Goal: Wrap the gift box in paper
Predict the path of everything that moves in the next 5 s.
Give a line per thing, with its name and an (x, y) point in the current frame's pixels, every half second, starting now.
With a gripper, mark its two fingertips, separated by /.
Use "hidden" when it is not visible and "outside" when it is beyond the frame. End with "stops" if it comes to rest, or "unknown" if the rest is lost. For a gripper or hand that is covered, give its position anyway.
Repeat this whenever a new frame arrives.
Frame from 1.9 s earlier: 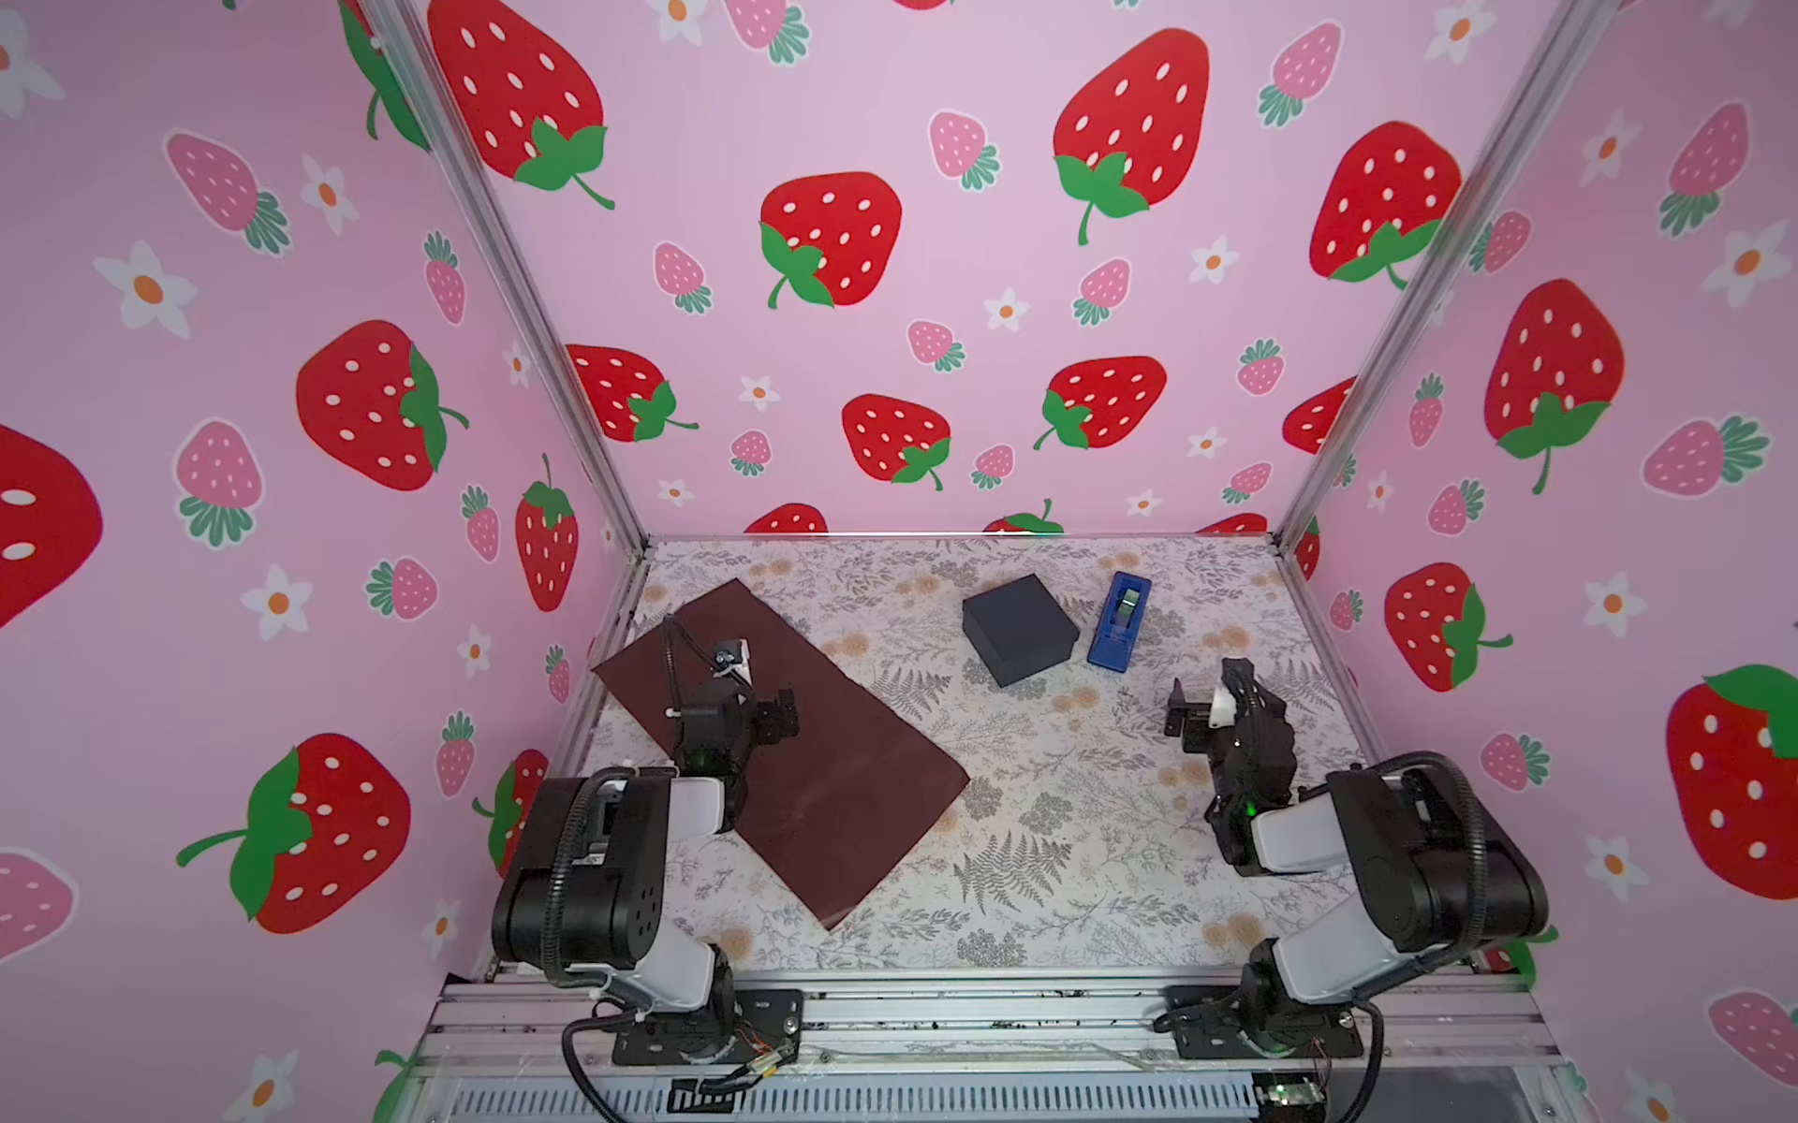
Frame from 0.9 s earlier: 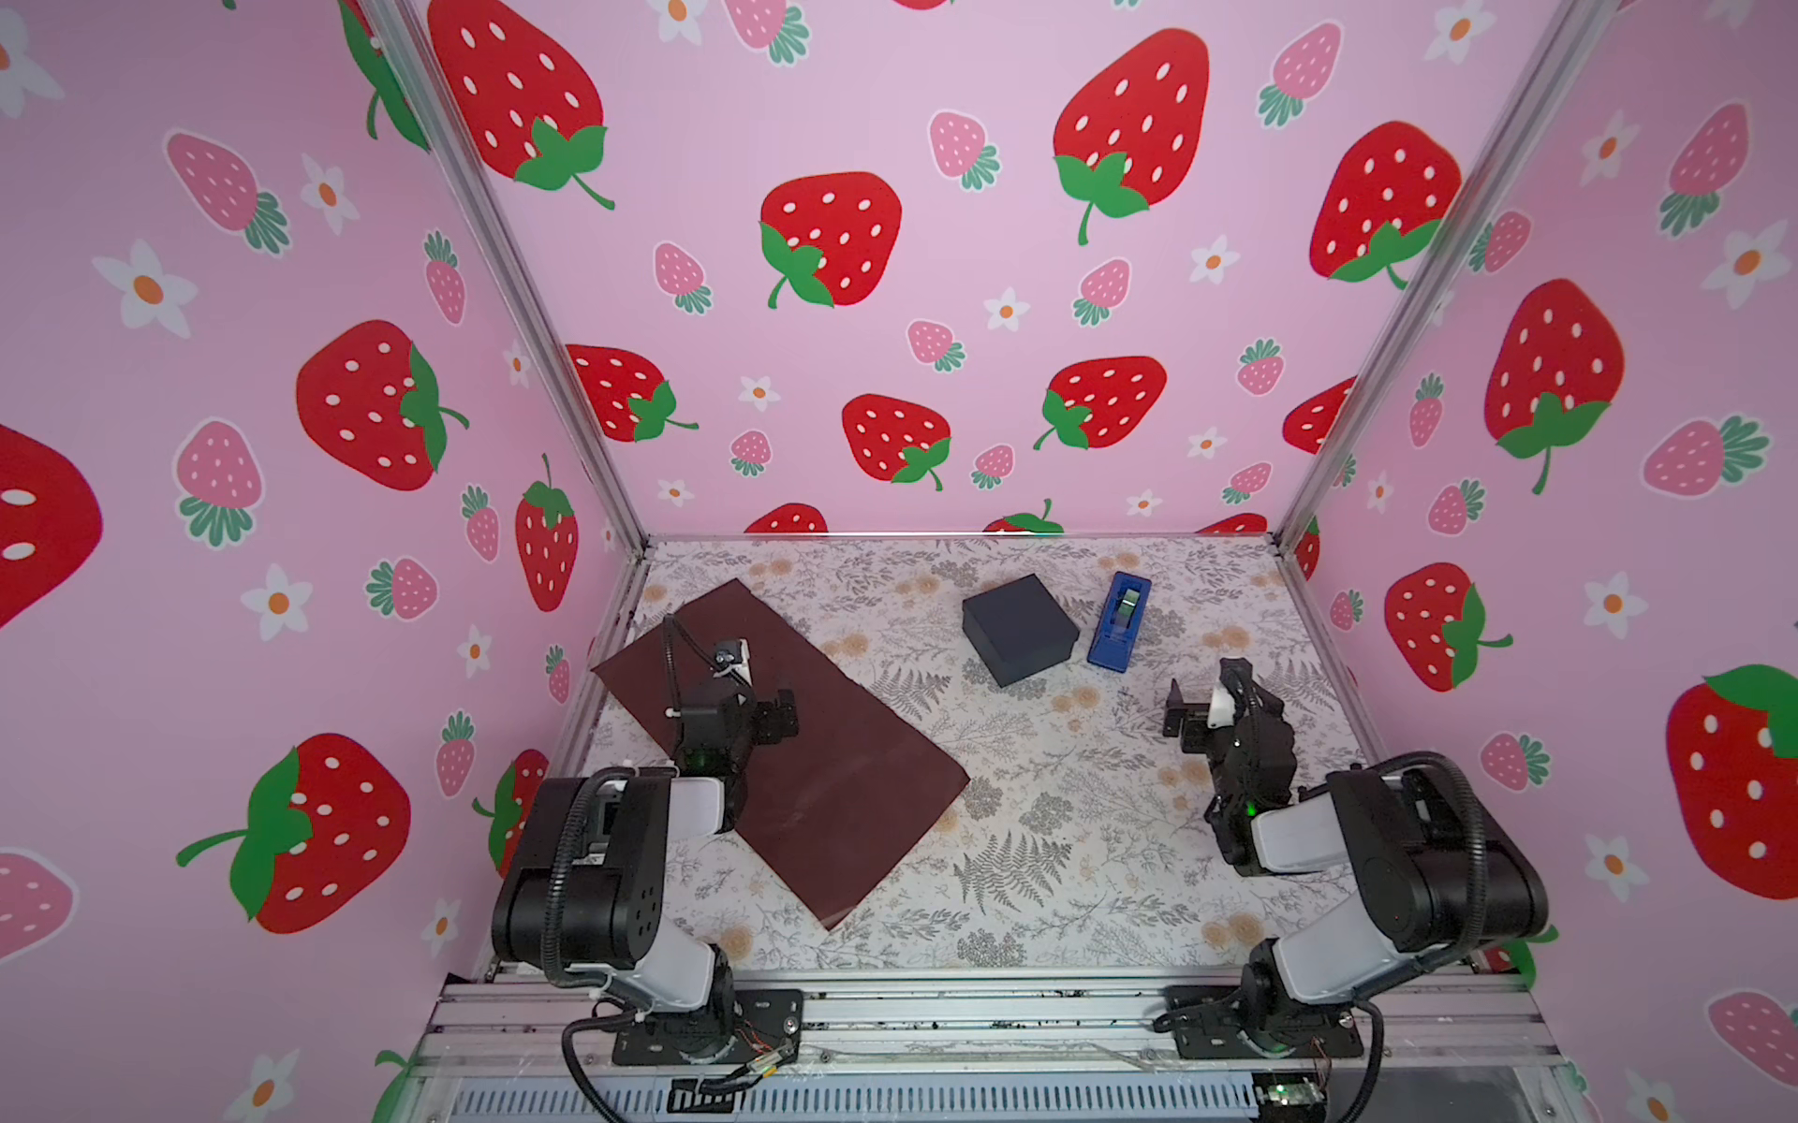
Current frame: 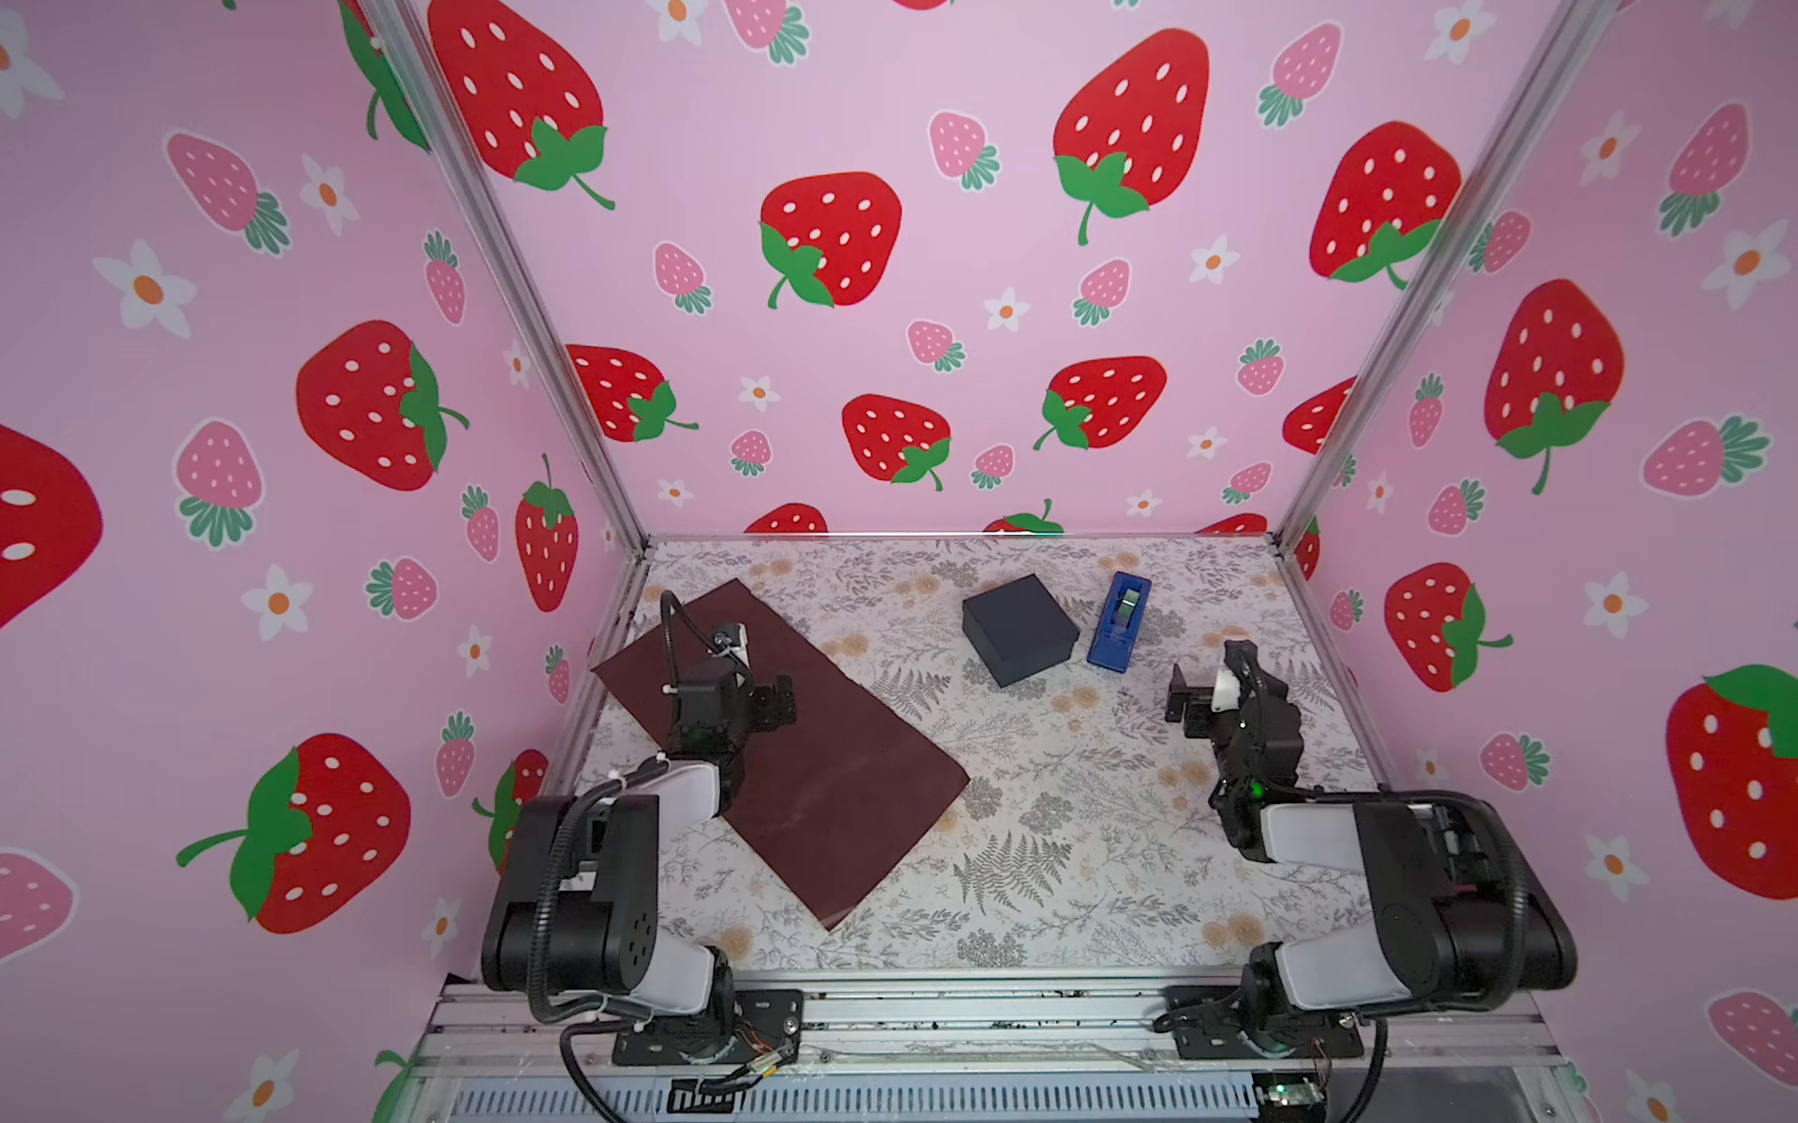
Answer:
maroon wrapping paper: (784, 747) (784, 747) (784, 747) (784, 747) (784, 747) (783, 747) (780, 748) (791, 753) (829, 780) (902, 777) (956, 760)
robot's left gripper: (719, 677)/(783, 674) (741, 660)/(800, 653) (785, 758)/(839, 745) (791, 775)/(845, 760) (789, 790)/(843, 772) (790, 791)/(844, 773) (790, 790)/(843, 772) (788, 780)/(841, 763) (781, 764)/(835, 748) (802, 759)/(856, 745) (817, 755)/(871, 744)
robot's right gripper: (1182, 664)/(1252, 668) (1098, 649)/(1149, 656) (976, 743)/(1012, 753) (956, 776)/(991, 787) (935, 774)/(964, 785) (902, 783)/(926, 799) (887, 803)/(902, 815) (902, 820)/(903, 821) (972, 867)/(972, 867) (1084, 827)/(1084, 827) (1130, 761)/(1130, 761)

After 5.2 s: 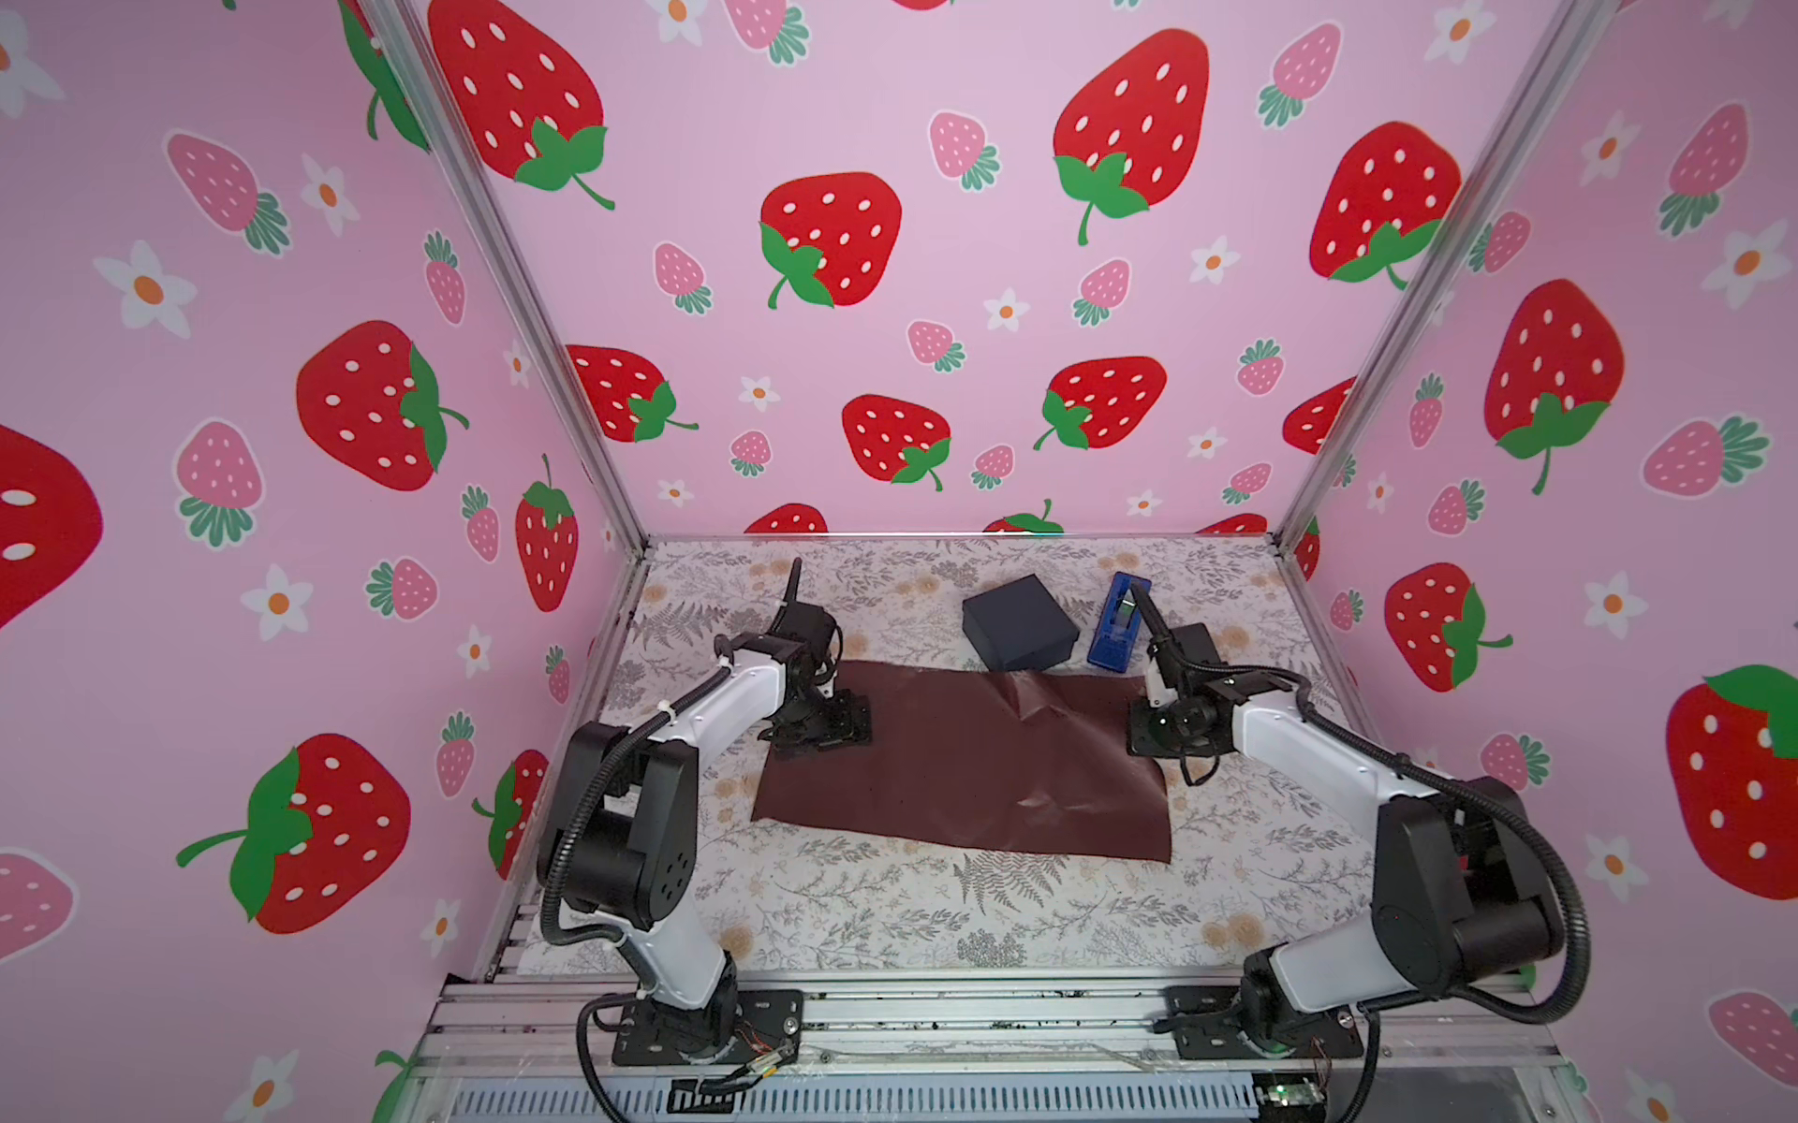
maroon wrapping paper: (969, 758) (981, 776) (947, 797) (969, 792) (992, 786) stops
robot's left gripper: (817, 750)/(871, 739) (817, 749)/(871, 738) (811, 764)/(866, 752) (807, 765)/(863, 754) (799, 765)/(855, 754) (795, 769)/(851, 759) (767, 774)/(825, 759) (777, 804)/(833, 787) (780, 820)/(836, 802) (767, 787)/(825, 769) (780, 751)/(836, 734)
robot's right gripper: (1143, 738)/(1143, 738) (1141, 711)/(1141, 711) (1125, 772)/(1125, 772) (1162, 761)/(1162, 761) (1161, 752)/(1161, 752) (1155, 751)/(1155, 751) (1156, 751)/(1166, 745) (1149, 729)/(1202, 704) (1112, 690)/(1173, 673) (1061, 620)/(1110, 619) (1042, 618)/(1078, 623)

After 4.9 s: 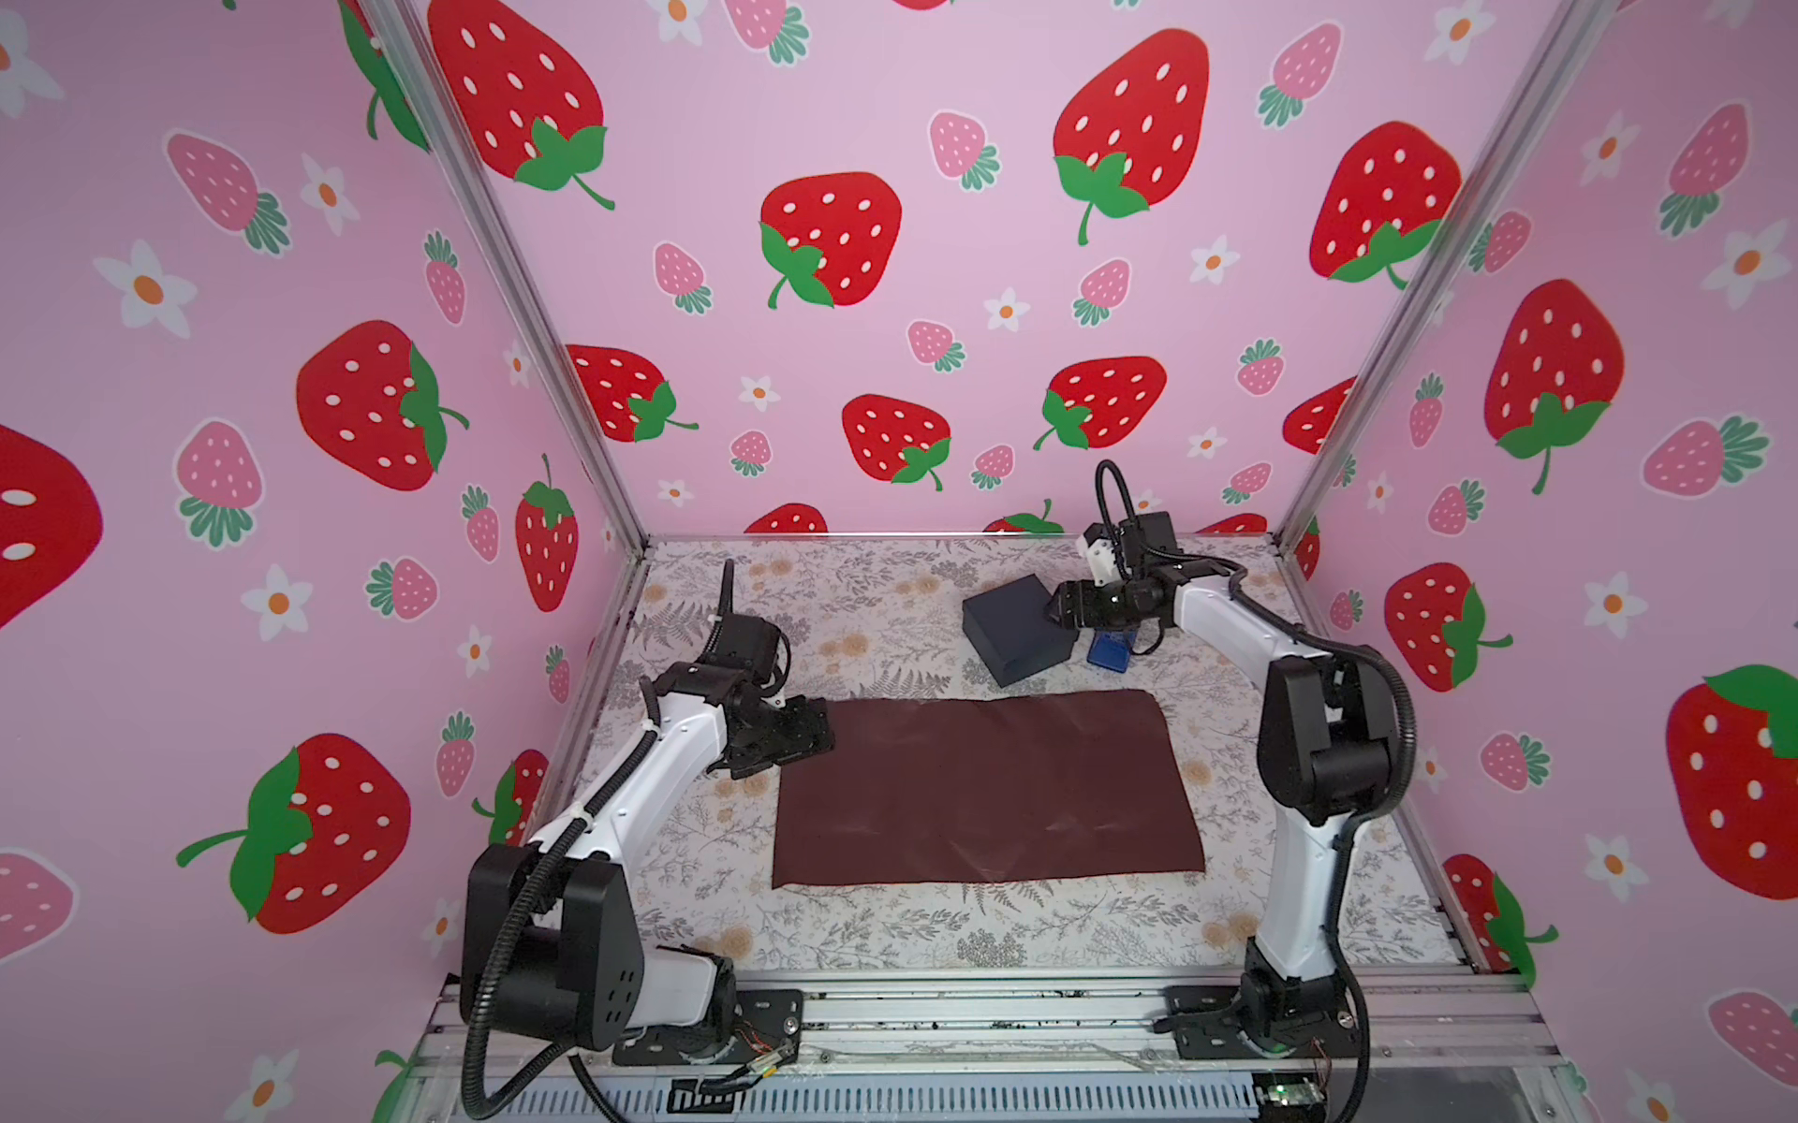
dark blue gift box: (1020, 629) (1006, 629) (950, 646) stops
robot's left gripper: (777, 757)/(833, 739) (808, 717)/(862, 701) (856, 665)/(905, 649) (879, 636)/(923, 620) (882, 634)/(924, 617) (887, 640)/(928, 623) (896, 645)/(940, 621) stops
robot's right gripper: (1044, 610)/(1083, 615) (1026, 627)/(1054, 637) (972, 650)/(998, 661) (993, 610)/(1013, 618) (989, 629)/(1002, 633) (996, 628)/(1006, 631) (1006, 628)/(1016, 631) (1013, 646)/(1024, 648) (990, 620)/(1012, 629) (982, 642)/(997, 651) (1001, 638)/(1010, 645)

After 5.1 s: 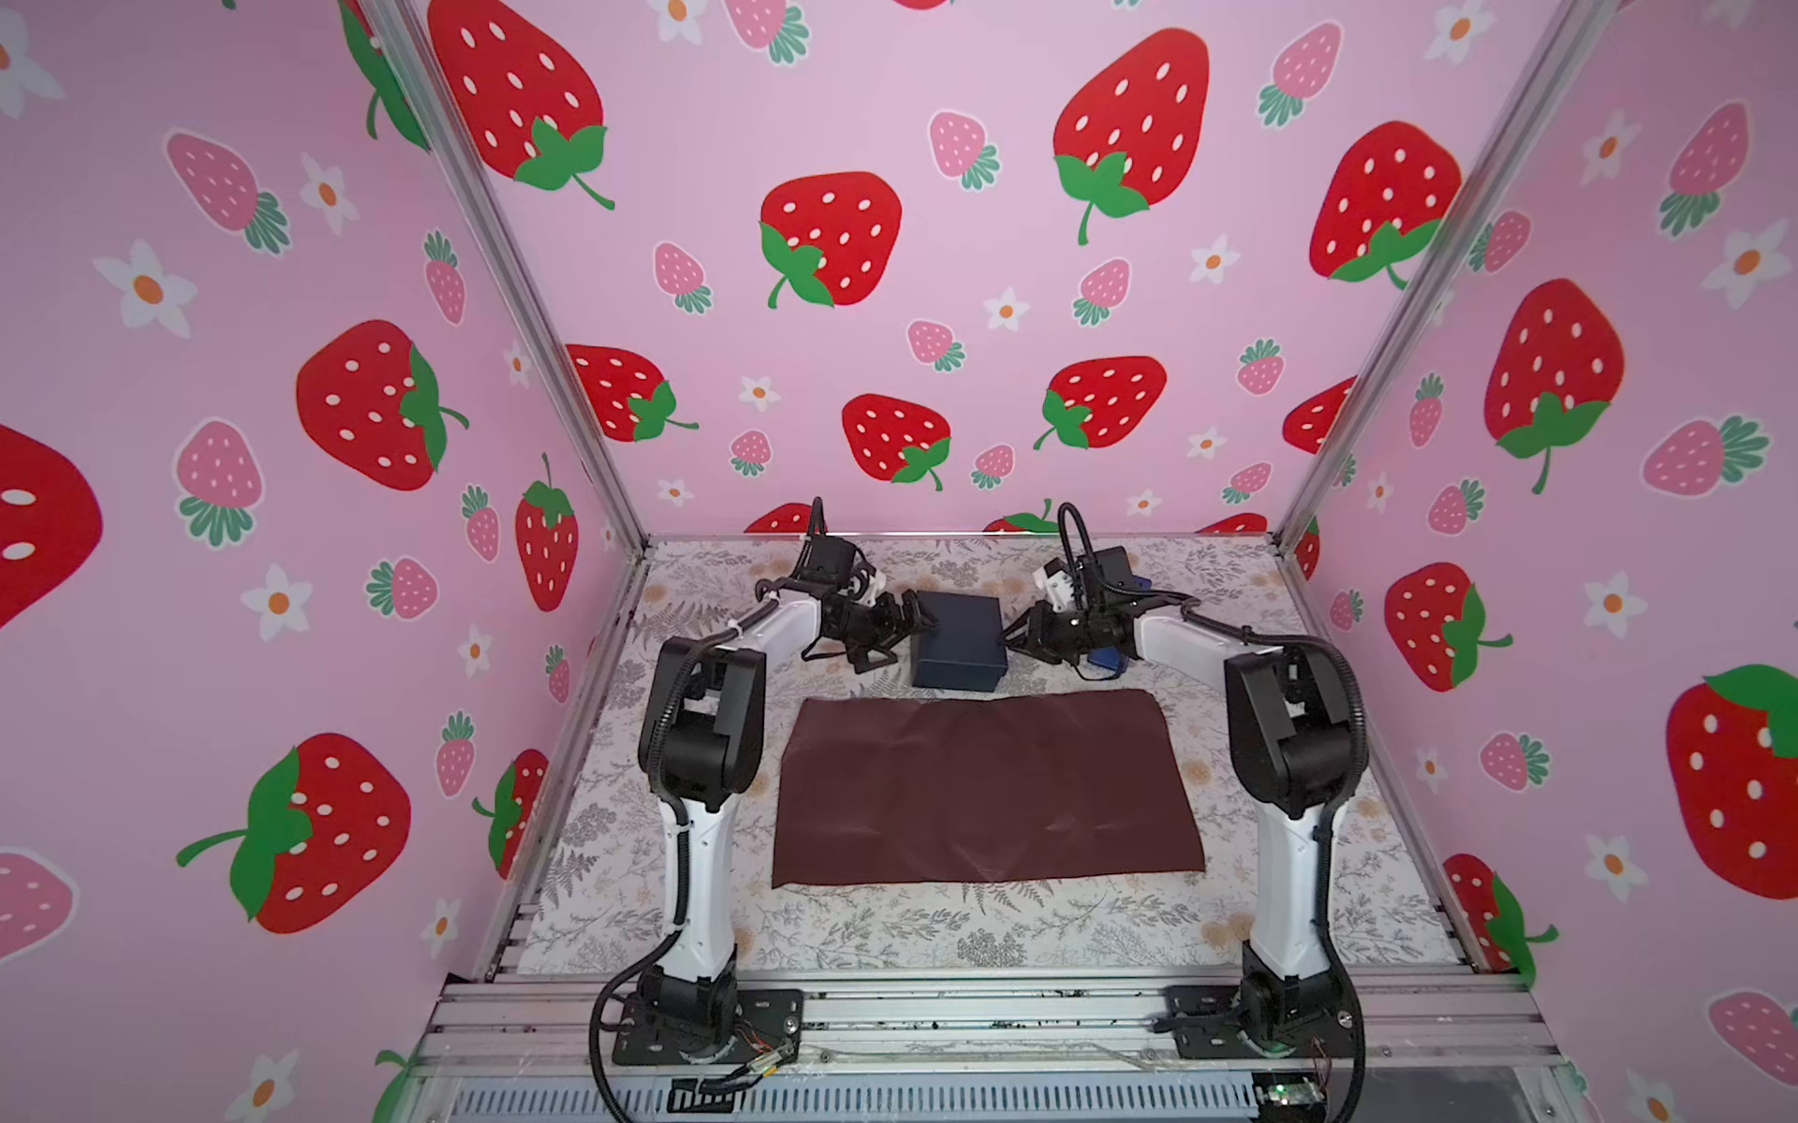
dark blue gift box: (958, 640) (959, 639) (962, 637) (963, 636) (960, 634) (960, 640) (974, 687) (1011, 769) (1016, 767) (1006, 766) (1001, 766)
robot's left gripper: (900, 654)/(939, 625) (913, 645)/(946, 613) (914, 645)/(948, 613) (921, 644)/(952, 611) (934, 639)/(957, 612) (928, 637)/(952, 610) (940, 704)/(970, 680) (978, 772)/(1012, 751) (983, 772)/(1019, 750) (955, 783)/(1007, 760) (947, 779)/(1003, 759)
robot's right gripper: (1002, 638)/(1011, 644) (1003, 638)/(1011, 644) (1005, 638)/(1014, 644) (1008, 638)/(1016, 644) (1016, 649)/(1026, 656) (1036, 614)/(1048, 621) (1081, 646)/(1095, 655) (1083, 667)/(1098, 676) (1083, 667)/(1098, 676) (1083, 673)/(1098, 682) (1072, 700)/(1093, 712)

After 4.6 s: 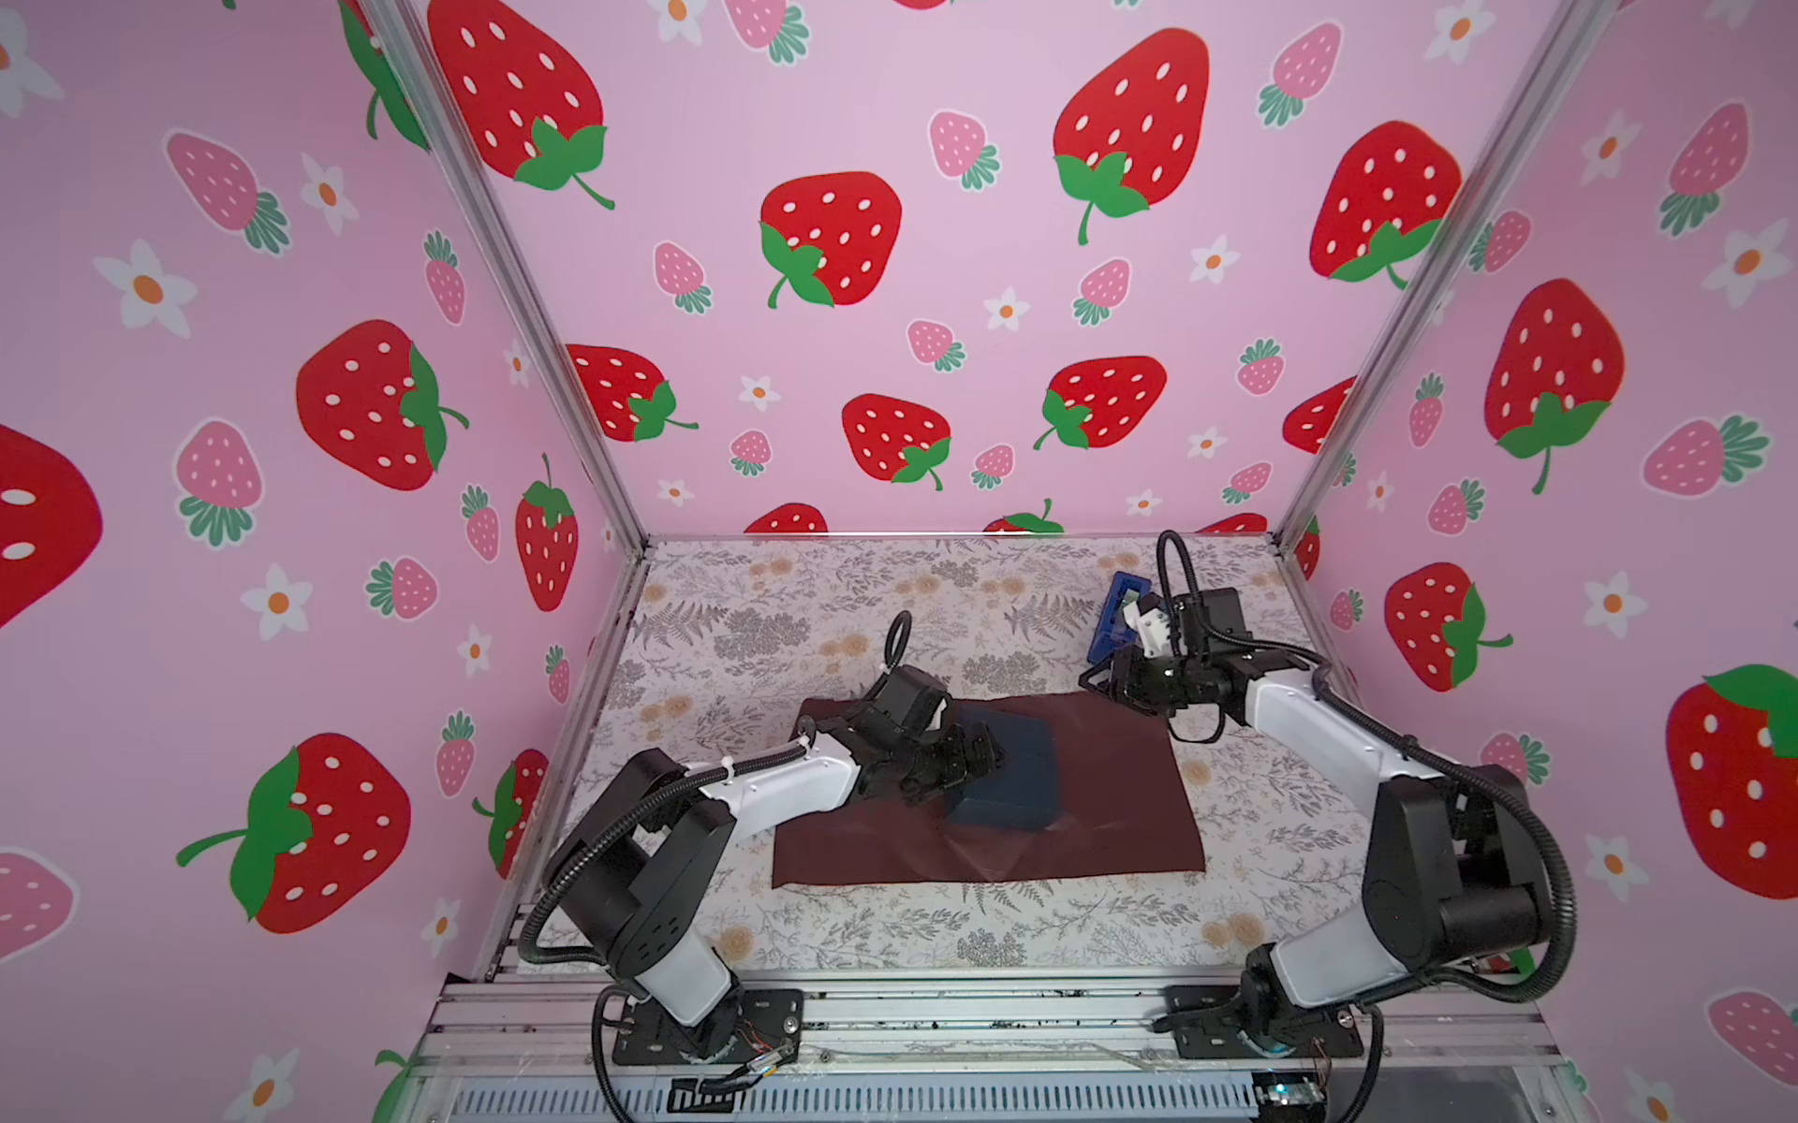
robot's left gripper: (952, 780)/(1006, 759) (949, 780)/(1005, 760) (949, 782)/(1005, 762) (929, 786)/(988, 766) (929, 784)/(987, 765) (945, 777)/(999, 757) (950, 777)/(1003, 756) (950, 771)/(1004, 750) (950, 772)/(1004, 752) (950, 771)/(1004, 751) (933, 744)/(988, 725)
robot's right gripper: (1082, 679)/(1098, 688) (1069, 706)/(1089, 717) (1029, 741)/(1057, 753) (1027, 743)/(1054, 753) (1029, 742)/(1058, 753) (1026, 757)/(1052, 770) (1018, 758)/(1041, 770) (1015, 761)/(1038, 773) (1014, 762)/(1038, 775) (1014, 761)/(1038, 773) (1058, 720)/(1084, 735)

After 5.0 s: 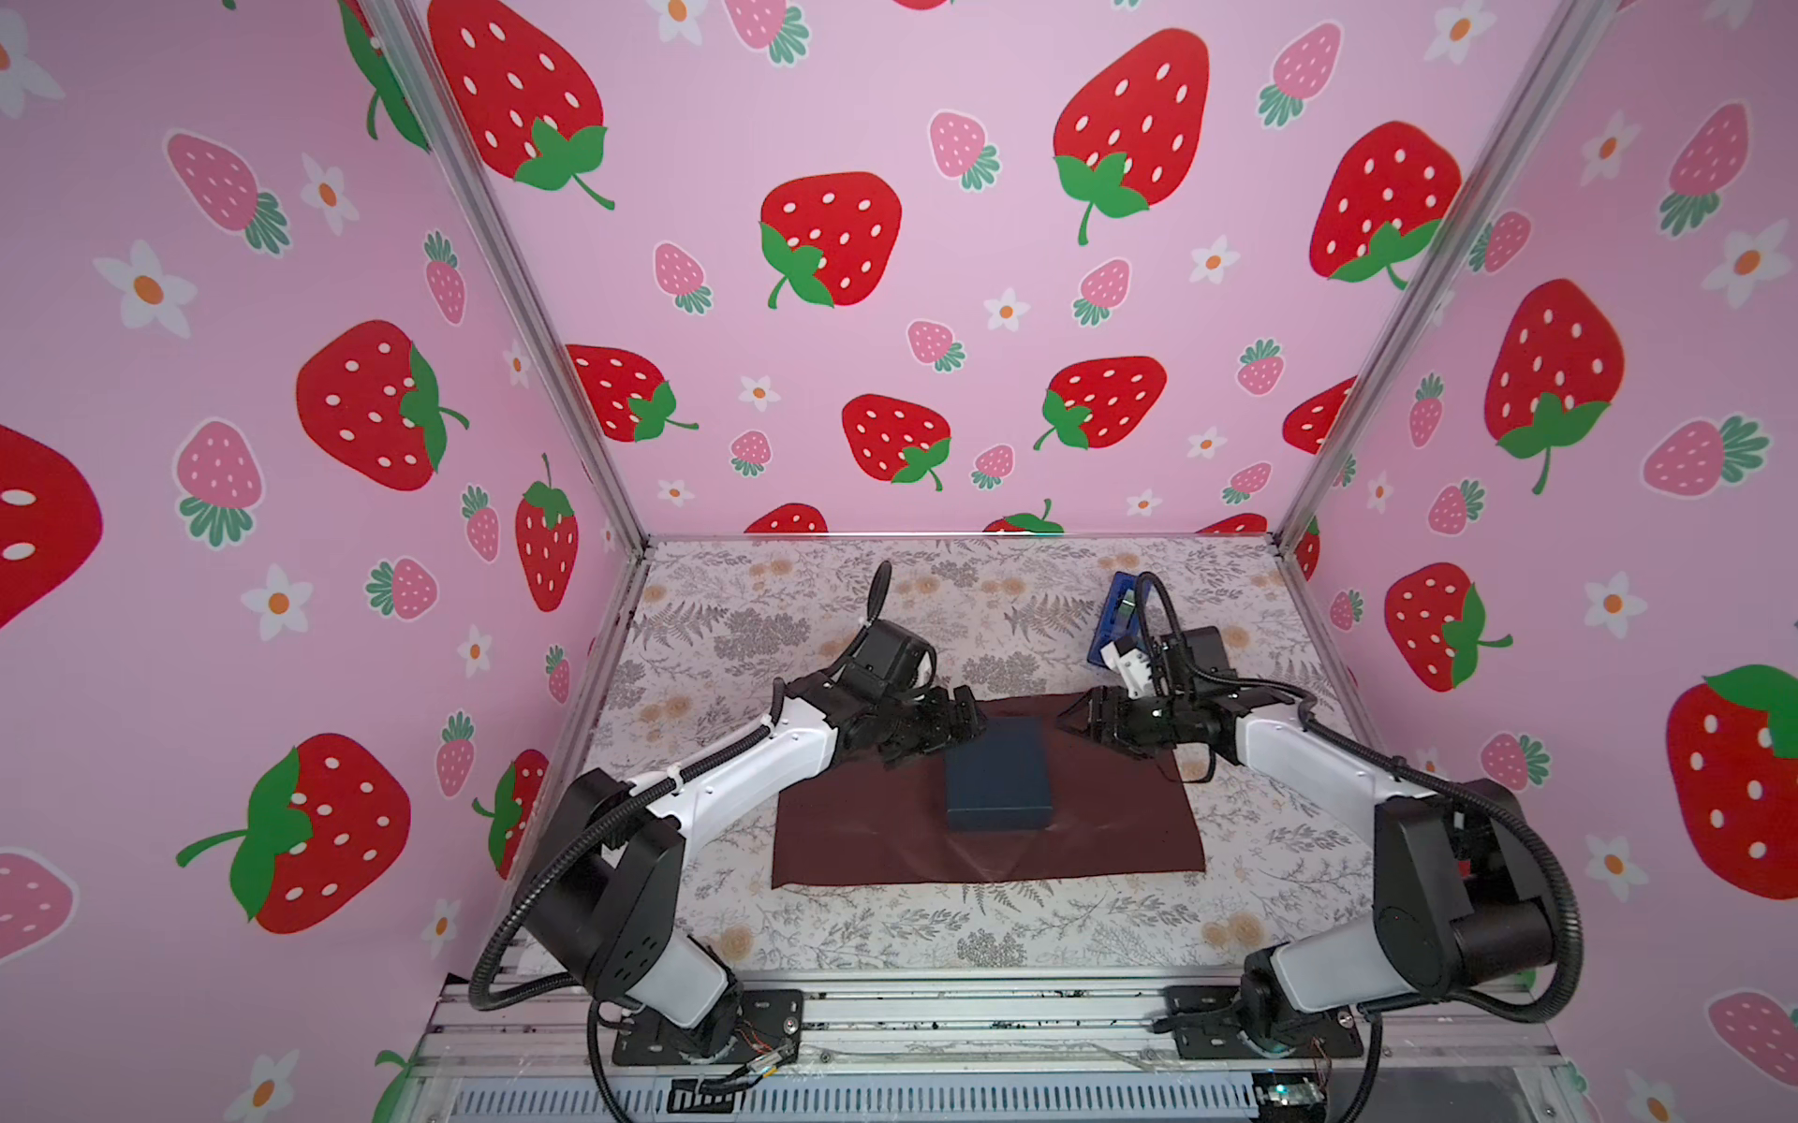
maroon wrapping paper: (986, 789) (986, 789) (986, 789) (986, 788) (986, 786) (986, 786) (969, 788) (942, 785) stops
robot's left gripper: (933, 744)/(988, 725) (998, 764)/(1030, 755) (1000, 766)/(1032, 758) (1002, 765)/(1034, 756) (1002, 765)/(1035, 756) (1002, 765)/(1035, 756) (994, 764)/(1034, 753) (985, 732)/(1028, 716) (992, 736)/(1017, 724) (959, 738)/(989, 722) (974, 733)/(990, 724)
robot's right gripper: (1058, 720)/(1084, 735) (1138, 700)/(1163, 720) (1146, 701)/(1173, 721) (1133, 722)/(1155, 743) (1136, 765)/(1159, 788) (1163, 780)/(1178, 796) (1147, 782)/(1147, 782) (1052, 782)/(1052, 782) (1007, 801)/(1007, 801) stops

